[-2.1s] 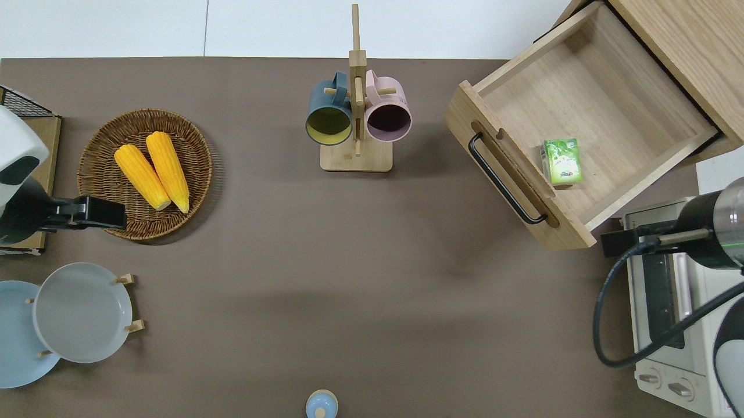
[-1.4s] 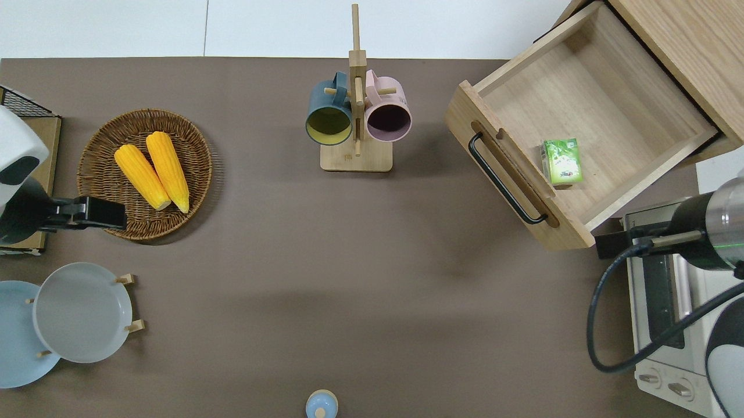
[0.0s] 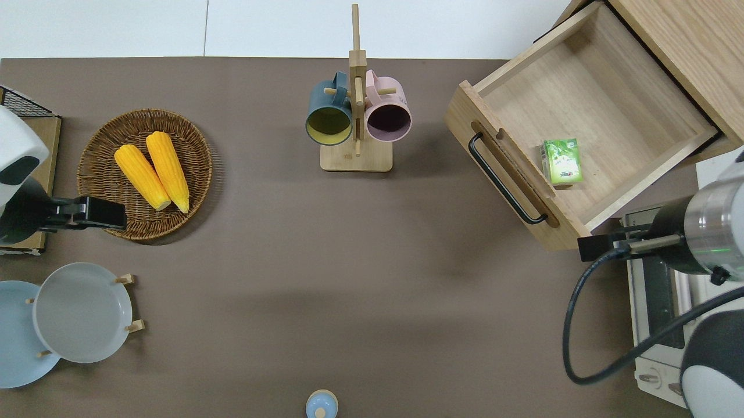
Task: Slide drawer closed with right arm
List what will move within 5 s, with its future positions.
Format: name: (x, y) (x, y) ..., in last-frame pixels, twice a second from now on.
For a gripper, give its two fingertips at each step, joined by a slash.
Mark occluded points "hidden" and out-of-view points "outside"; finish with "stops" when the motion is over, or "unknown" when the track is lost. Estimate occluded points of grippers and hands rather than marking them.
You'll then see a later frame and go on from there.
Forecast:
right gripper: (579, 243)/(581, 255) (536, 246)/(539, 258) (573, 232)/(576, 245) (553, 228)/(555, 242) (522, 226)/(524, 242) (513, 212)/(515, 229) (509, 197)/(512, 205) (501, 189)/(506, 195) (496, 177)/(502, 183) (492, 165)/(498, 171) (491, 161)/(496, 167)

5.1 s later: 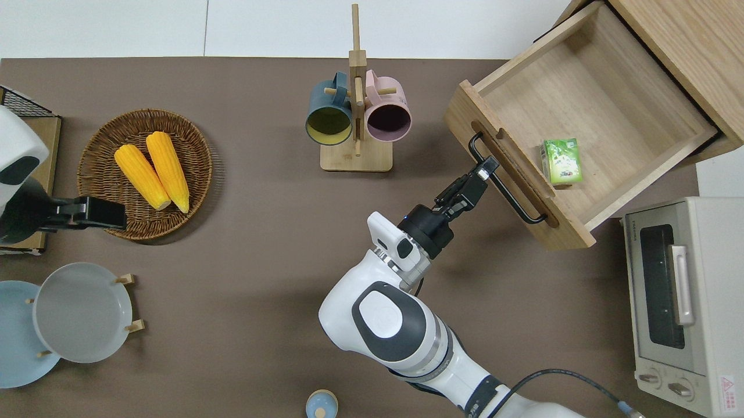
wooden drawer with black handle: (577, 129) (582, 122) (591, 114) (611, 99) (634, 82) (687, 48) (692, 44) stops
small green box: (561, 161) (567, 155) (575, 146) (598, 131) (620, 115) hidden hidden hidden hidden hidden hidden
right gripper: (491, 161)/(496, 167) (496, 153)/(502, 159) (505, 142)/(510, 147) (527, 124)/(533, 130) (551, 106)/(557, 111) (608, 72)/(616, 79) (614, 67)/(622, 74) (618, 67)/(627, 76) (620, 70)/(629, 81) (595, 85)/(602, 96) (595, 95)/(603, 108)

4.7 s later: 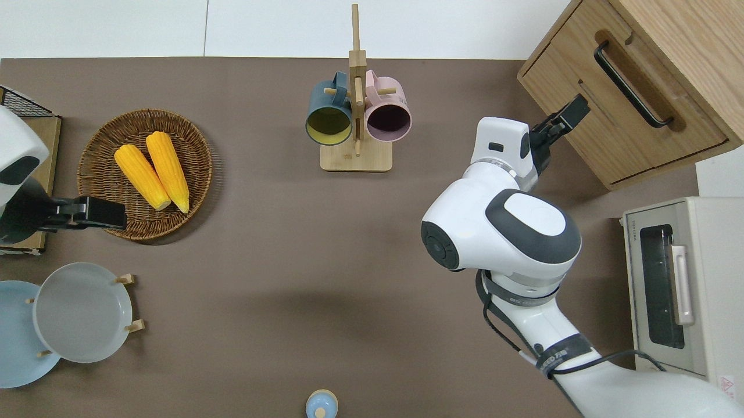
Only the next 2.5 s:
right gripper: (580, 98)/(587, 109) (608, 93)/(617, 107) (606, 135)/(612, 149) (602, 180)/(605, 193) (598, 225)/(598, 238) (598, 226)/(598, 239)

